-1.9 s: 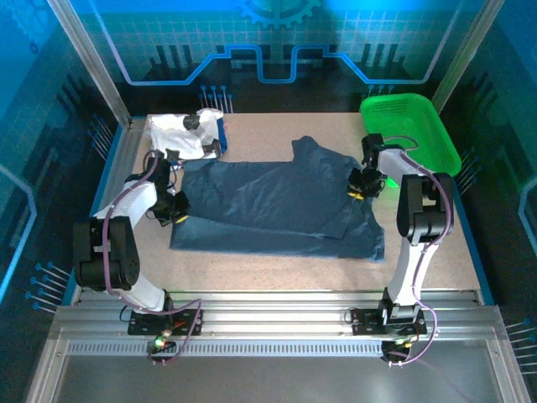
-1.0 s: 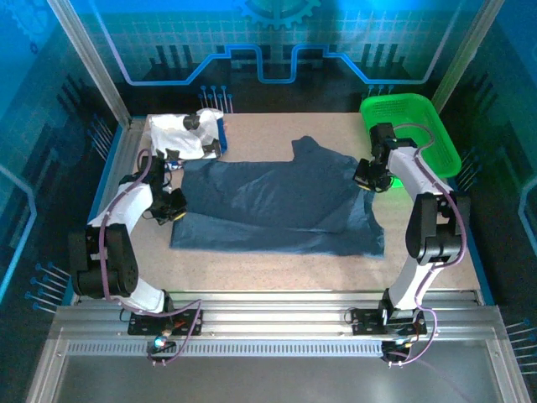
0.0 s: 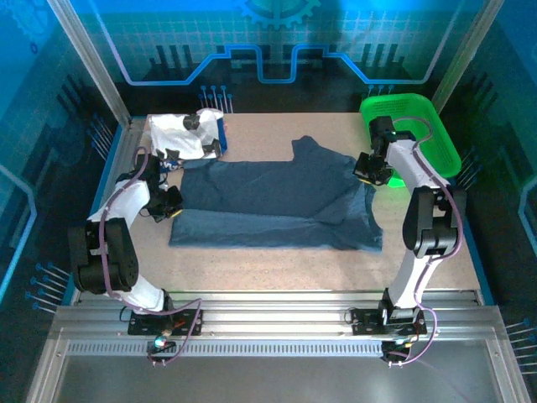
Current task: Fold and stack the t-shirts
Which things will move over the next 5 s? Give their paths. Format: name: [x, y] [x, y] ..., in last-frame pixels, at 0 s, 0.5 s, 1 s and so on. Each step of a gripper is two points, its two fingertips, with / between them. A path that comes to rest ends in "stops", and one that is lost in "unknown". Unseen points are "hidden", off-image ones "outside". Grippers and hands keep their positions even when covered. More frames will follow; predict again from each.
robot's left gripper: [178, 211]/[178, 211] [176, 217]/[176, 217] [167, 222]/[180, 213] [185, 214]/[204, 200] [199, 230]/[215, 216] [188, 233]/[201, 220] [191, 229]/[208, 214] [200, 191]/[221, 178] [209, 188]/[233, 183] [210, 191]/[235, 188] [215, 209]/[239, 207]
robot's right gripper: [364, 179]/[364, 180] [362, 174]/[363, 174] [355, 173]/[356, 173] [339, 168]/[359, 174] [354, 234]/[372, 243] [370, 234]/[370, 235] [366, 227]/[380, 233] [324, 208]/[335, 212] [322, 214]/[329, 216] [324, 207]/[325, 207] [311, 187]/[316, 188]

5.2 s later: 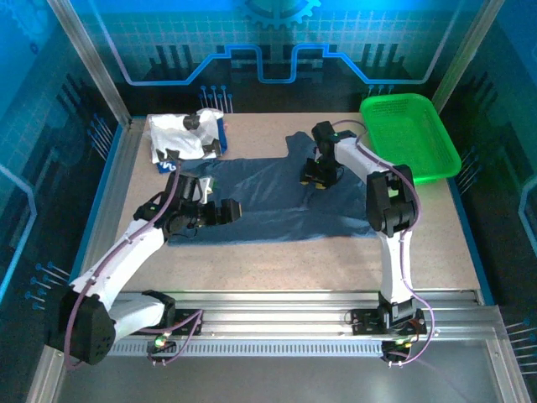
dark blue t-shirt: [277, 196] [278, 195] [278, 194] [278, 194] [278, 195] [282, 209] [286, 222] stops
robot's left gripper: [213, 215]/[238, 211] [210, 218]/[236, 212] [208, 217]/[234, 211] [200, 218]/[227, 209] [194, 227]/[216, 215] [191, 249]/[211, 236] [179, 209]/[205, 193] [186, 190]/[208, 184] [183, 184]/[202, 180] [187, 184]/[196, 182] [197, 193]/[198, 193]
robot's right gripper: [304, 183]/[316, 186] [323, 183]/[324, 183] [311, 189]/[312, 190] [314, 190]/[326, 196] [337, 215]/[352, 222] [346, 239]/[362, 248] [346, 217]/[372, 227] [329, 170]/[351, 177] [331, 169]/[352, 176] [330, 165]/[351, 171] [320, 152]/[339, 157]

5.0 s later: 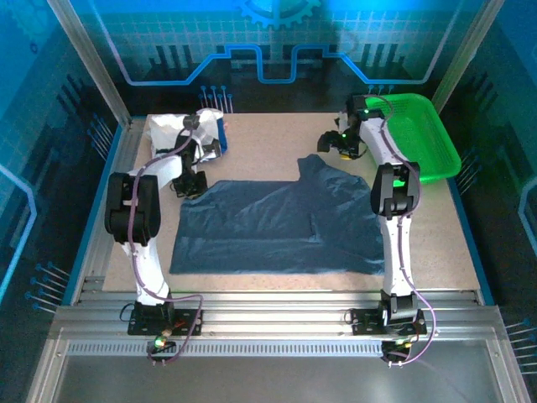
robot's left gripper: [197, 193]/[198, 193] [201, 193]/[202, 193] [202, 193]/[203, 193] [206, 200]/[206, 200] [208, 203]/[208, 203] [208, 203]/[208, 203] [208, 206]/[208, 206] [208, 207]/[208, 207] [207, 210]/[208, 210] stops
robot's right gripper: [320, 152]/[339, 157] [315, 158]/[325, 160] [317, 160]/[318, 160] [312, 199]/[314, 200] [321, 181]/[335, 184] [320, 192]/[332, 191] [329, 209]/[329, 209] [330, 224]/[337, 224] [321, 216]/[333, 216] [319, 234]/[332, 231] [322, 234]/[335, 229]

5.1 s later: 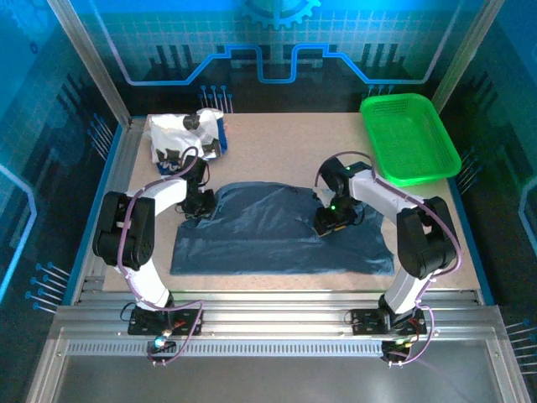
dark blue t-shirt: [284, 230] [284, 230] [284, 228] [285, 221] [286, 217] [286, 218] [285, 221] [284, 230] [284, 236] stops
robot's left gripper: [207, 212]/[207, 211] [207, 212]/[207, 211] [208, 195]/[209, 195] [202, 174]/[203, 174] [201, 170]/[202, 170] [193, 176]/[194, 175] [190, 182]/[190, 182] [185, 188]/[186, 188] [182, 209]/[182, 209] [180, 225]/[181, 224] [168, 233]/[185, 225]
robot's right gripper: [322, 233]/[335, 229] [324, 221]/[325, 221] [329, 190]/[329, 190] [340, 149]/[341, 149] [343, 141]/[344, 141] [349, 145]/[350, 145] [356, 174]/[357, 174] [369, 201]/[370, 201] [375, 221]/[376, 222] [375, 242]/[376, 242] [369, 252]/[383, 259]

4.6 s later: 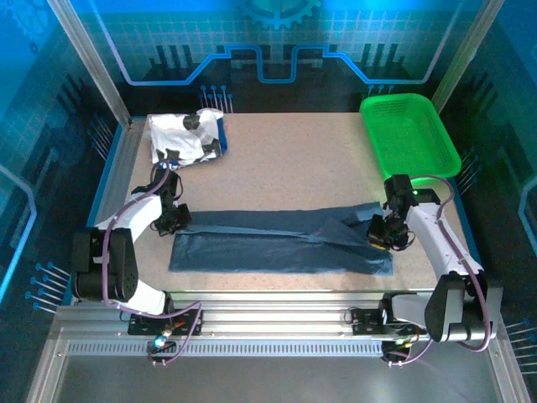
dark blue t-shirt: [284, 240] [284, 240] [284, 240] [284, 240] [284, 240] [284, 240] [284, 240] [284, 240] [284, 240] [282, 235] [276, 222]
robot's left gripper: [180, 227]/[181, 227] [166, 227]/[185, 217] [203, 202]/[222, 193] [215, 205]/[234, 196] [215, 203]/[236, 195] [211, 202]/[232, 195] [216, 207]/[237, 201] [220, 203]/[241, 198] [223, 201]/[243, 196] [221, 194]/[241, 189] [195, 206]/[207, 201]
robot's right gripper: [375, 244]/[376, 245] [368, 250]/[383, 258] [331, 213]/[345, 216] [323, 221]/[335, 220] [329, 229]/[333, 228] [319, 239]/[319, 239] [311, 261]/[323, 260] [341, 240]/[351, 242] [360, 261]/[367, 262] [364, 237]/[371, 239] [352, 215]/[358, 217]

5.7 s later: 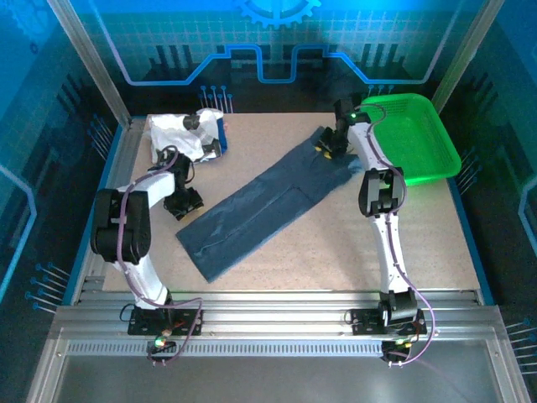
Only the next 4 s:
dark blue t-shirt: [269, 202] [268, 196] [268, 191] [268, 191] [284, 187] [300, 186] [310, 186] stops
robot's left gripper: [185, 216]/[196, 209] [195, 228]/[206, 220] [197, 233]/[211, 225] [216, 224]/[227, 220] [245, 237]/[256, 234] [268, 233]/[285, 230] [265, 241]/[280, 237] [271, 251]/[284, 248] [280, 253]/[283, 252]
robot's right gripper: [317, 150]/[324, 155] [298, 113]/[304, 127] [310, 108]/[323, 119] [283, 178]/[289, 181] [299, 171]/[308, 175] [316, 159]/[330, 167] [326, 220]/[343, 228] [323, 258]/[340, 266] [331, 262]/[334, 263]

